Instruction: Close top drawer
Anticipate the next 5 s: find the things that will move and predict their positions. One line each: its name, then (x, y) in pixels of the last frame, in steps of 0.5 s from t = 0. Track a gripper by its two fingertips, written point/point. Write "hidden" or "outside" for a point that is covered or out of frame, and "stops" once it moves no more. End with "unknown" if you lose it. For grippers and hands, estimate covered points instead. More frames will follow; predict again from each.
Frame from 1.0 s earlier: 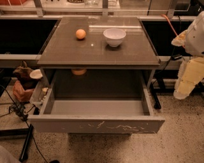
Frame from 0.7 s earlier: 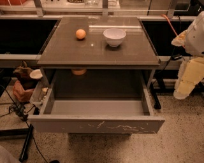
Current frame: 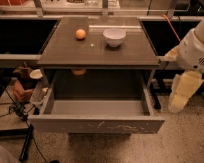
robot gripper: (164, 58)/(174, 111) (153, 79)/(167, 129) (146, 91)/(161, 136) (142, 97)/(158, 144) (131, 108)/(148, 153) (122, 114)/(140, 157) (121, 116)/(139, 159) (120, 119)/(139, 162) (121, 124)/(141, 162) (120, 125)/(140, 162) (120, 125)/(138, 160)

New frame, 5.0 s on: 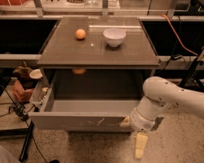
gray scratched drawer: (97, 99) (97, 96) (97, 95) (97, 93) (97, 88) (98, 84) (98, 83) (98, 79) stops
robot gripper: (120, 125)/(138, 160) (121, 122)/(138, 159) (122, 117)/(135, 154) (121, 115)/(135, 148) (119, 103)/(132, 140) (118, 98)/(131, 132) (116, 98)/(129, 129) (116, 93)/(128, 124) (116, 90)/(127, 121) (138, 89)/(146, 122) (161, 88)/(164, 123)

